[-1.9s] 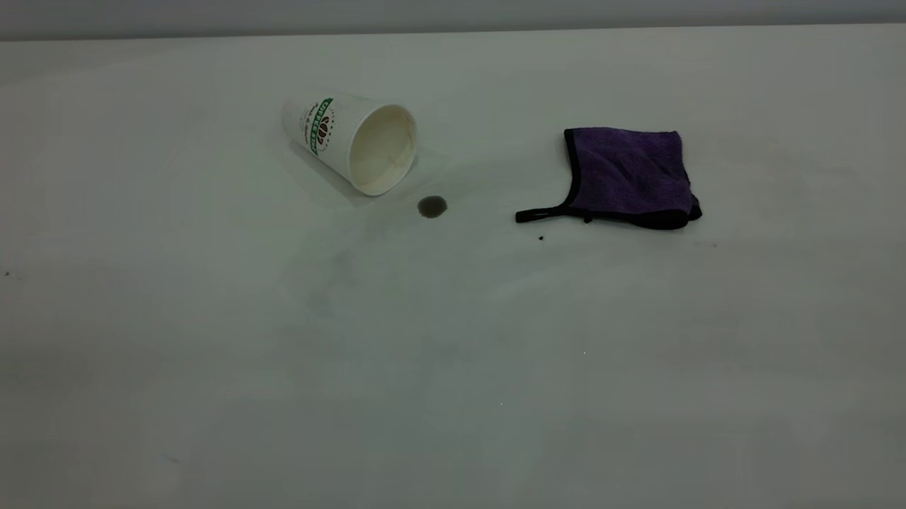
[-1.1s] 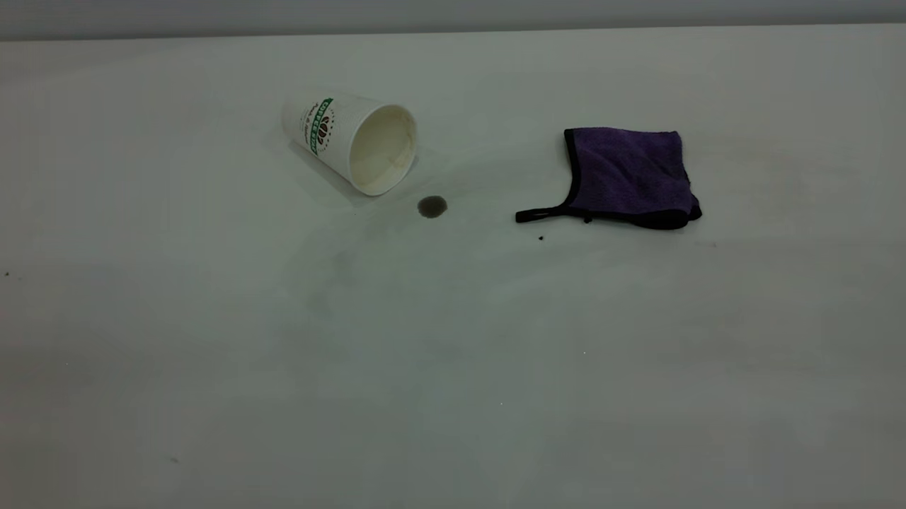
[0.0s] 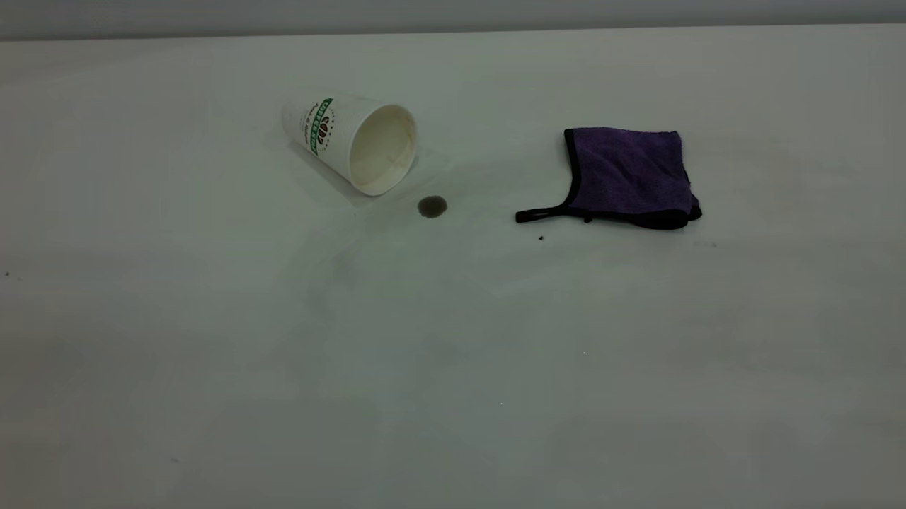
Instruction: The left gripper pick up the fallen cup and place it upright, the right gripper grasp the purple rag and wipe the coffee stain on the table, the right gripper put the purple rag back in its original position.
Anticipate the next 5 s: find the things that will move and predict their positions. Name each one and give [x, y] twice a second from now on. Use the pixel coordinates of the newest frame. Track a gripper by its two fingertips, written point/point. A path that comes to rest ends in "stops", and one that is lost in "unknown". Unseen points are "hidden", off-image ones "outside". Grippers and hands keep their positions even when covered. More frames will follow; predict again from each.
white paper cup: [353, 143] [353, 143] [353, 143] [353, 143] [353, 143] [340, 114] [320, 65] [313, 47] [328, 83] [335, 100] [335, 100]
robot's left gripper: outside outside outside [289, 40]/[346, 99] [343, 85]/[381, 141] [353, 77]/[361, 93] outside outside [307, 54]/[309, 54] [297, 62]/[329, 63] outside

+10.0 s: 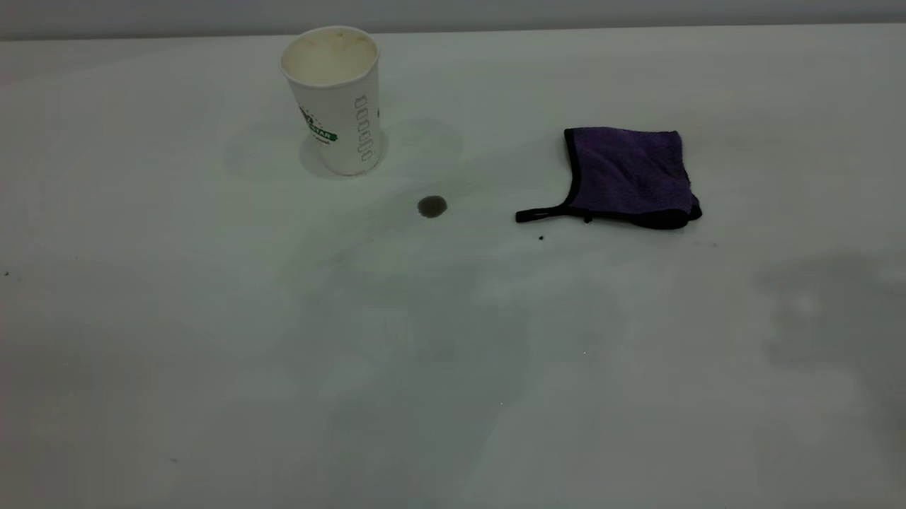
purple rag: [628, 178] [628, 178] [628, 178] [633, 172] [608, 173] [469, 222] [391, 245] [507, 187] [698, 170] stops
robot's right gripper: outside [723, 92]/[797, 73] [620, 167]/[677, 149] [614, 165]/[659, 146] [611, 162]/[617, 161] [426, 203]/[433, 201] [359, 229]/[366, 226] [509, 180]/[516, 179] [679, 152]/[710, 156] outside outside

